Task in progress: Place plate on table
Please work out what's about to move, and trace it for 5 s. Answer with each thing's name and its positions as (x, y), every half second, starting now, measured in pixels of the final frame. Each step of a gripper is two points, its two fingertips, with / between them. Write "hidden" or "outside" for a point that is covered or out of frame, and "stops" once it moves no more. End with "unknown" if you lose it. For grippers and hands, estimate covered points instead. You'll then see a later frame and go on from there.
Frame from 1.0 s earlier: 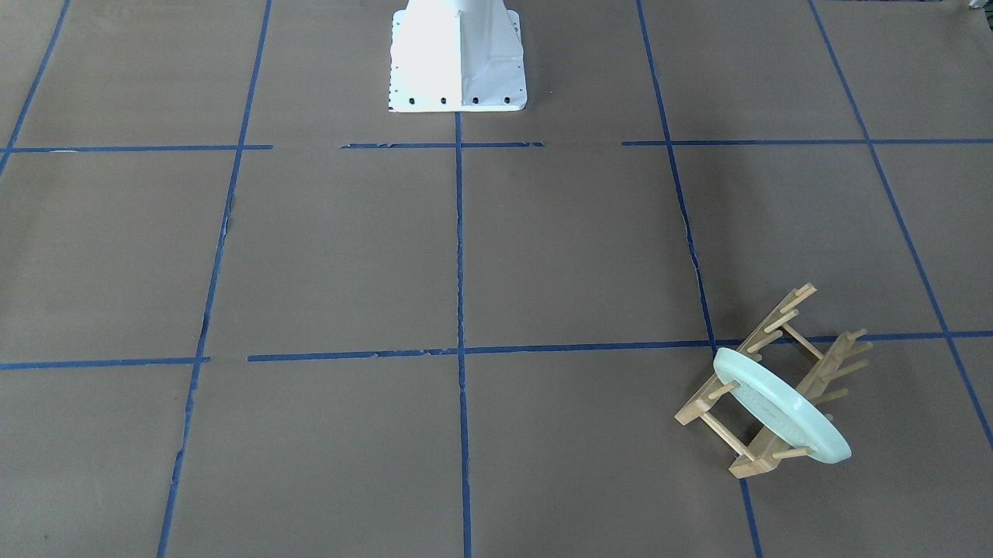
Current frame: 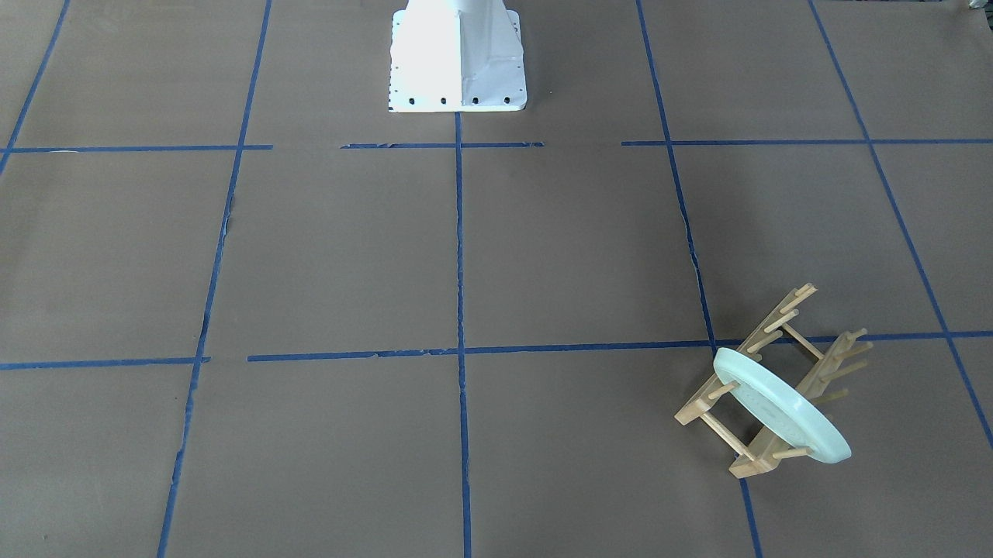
light blue plate: (780, 406) (780, 406) (780, 406) (781, 406) (783, 407) (787, 404) (807, 362) (808, 321) (723, 286) (638, 251) (590, 234)
robot's left gripper: outside outside outside/(976, 352) (852, 392)/(850, 416) (814, 406)/(813, 429) (810, 420)/(809, 423) (864, 395)/(864, 395) (817, 331)/(817, 331) (599, 299)/(598, 300) (550, 264)/(549, 265) (548, 253)/(542, 257)

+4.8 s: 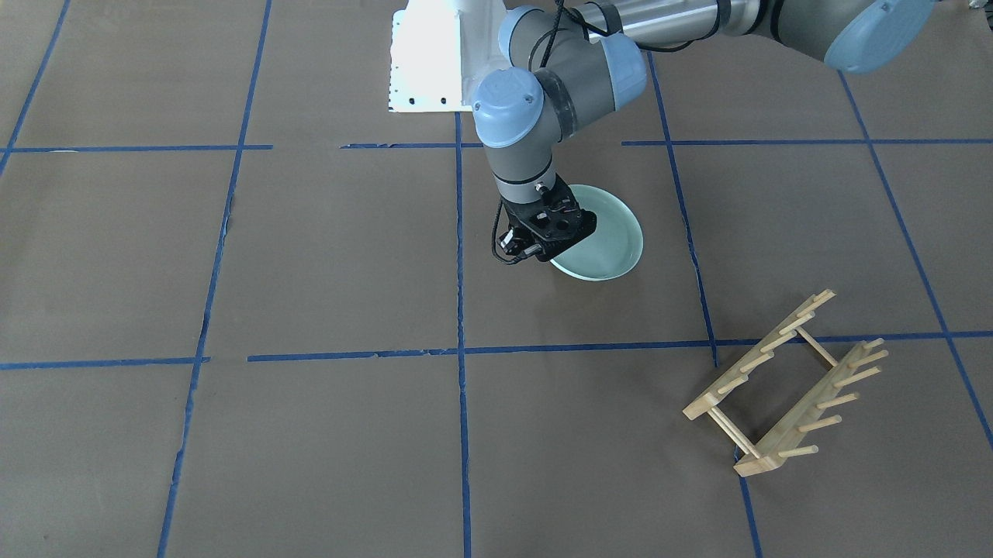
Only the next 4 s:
robot's left gripper: (546, 257)/(545, 258) (559, 248)/(538, 258) (721, 280)/(652, 285) outside/(963, 290) outside outside outside outside outside

